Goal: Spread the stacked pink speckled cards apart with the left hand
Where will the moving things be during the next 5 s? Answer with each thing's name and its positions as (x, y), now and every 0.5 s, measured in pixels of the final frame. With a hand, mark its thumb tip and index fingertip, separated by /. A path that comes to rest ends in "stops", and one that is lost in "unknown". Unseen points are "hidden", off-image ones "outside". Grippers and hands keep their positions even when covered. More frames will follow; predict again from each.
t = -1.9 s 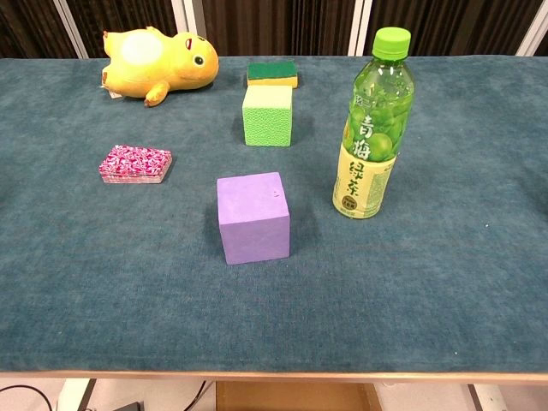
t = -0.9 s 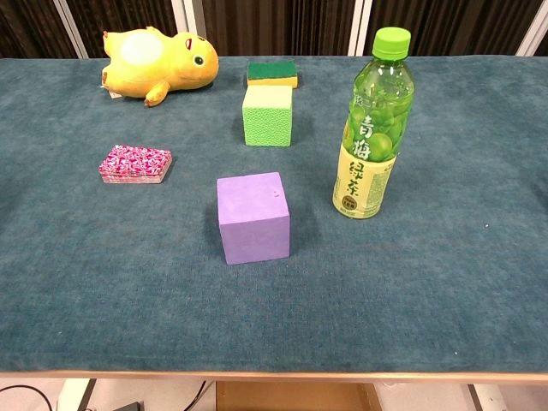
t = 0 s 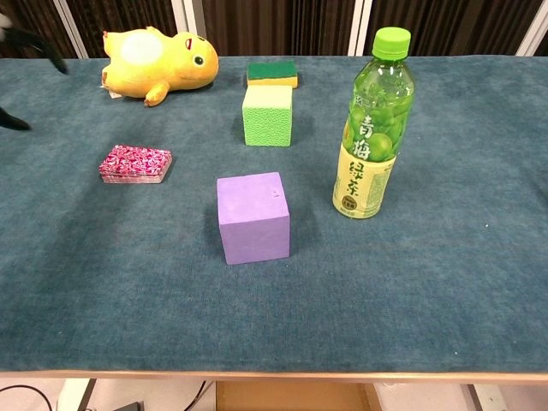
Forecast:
pink speckled card packet: (135, 162) (135, 162) (135, 162) (135, 162) (135, 162) (134, 162) (133, 158) (133, 148) (145, 126) (173, 118) (195, 133)
left robot hand: (28, 128)/(66, 72) (104, 169)/(137, 124) (124, 176)/(152, 139) (131, 180)/(155, 149) (130, 179)/(151, 149) (130, 179)/(150, 150) (128, 175)/(148, 145) (127, 164)/(148, 135) (141, 142)/(159, 114) (169, 133)/(185, 105) (191, 147)/(205, 119)

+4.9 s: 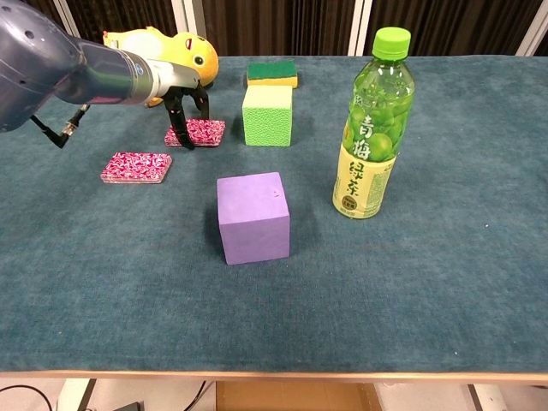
pink speckled card packet: (136, 167) (136, 167) (136, 167) (136, 167) (136, 167) (136, 167) (136, 167) (135, 167) (133, 165) (129, 160) (110, 164)
left robot hand: (192, 147)/(205, 120) (188, 145)/(203, 117) (167, 141)/(186, 110) (120, 151)/(146, 116) (102, 177)/(131, 140) (121, 178)/(148, 146) (126, 183)/(151, 152) (126, 184)/(149, 153) (125, 183)/(146, 152) (121, 177)/(144, 147) (101, 182)/(128, 150)

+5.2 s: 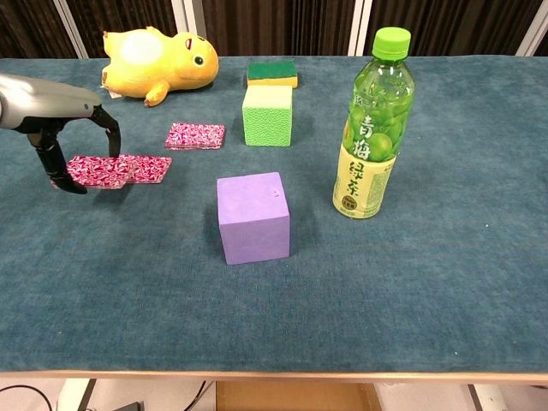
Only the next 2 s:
pink speckled card packet: (94, 172) (127, 199) (154, 205) (158, 208) (159, 208)
left robot hand: (85, 191)/(114, 157) (111, 218)/(143, 182) (144, 224)/(171, 190) (146, 220)/(180, 179) (127, 154)/(172, 92)

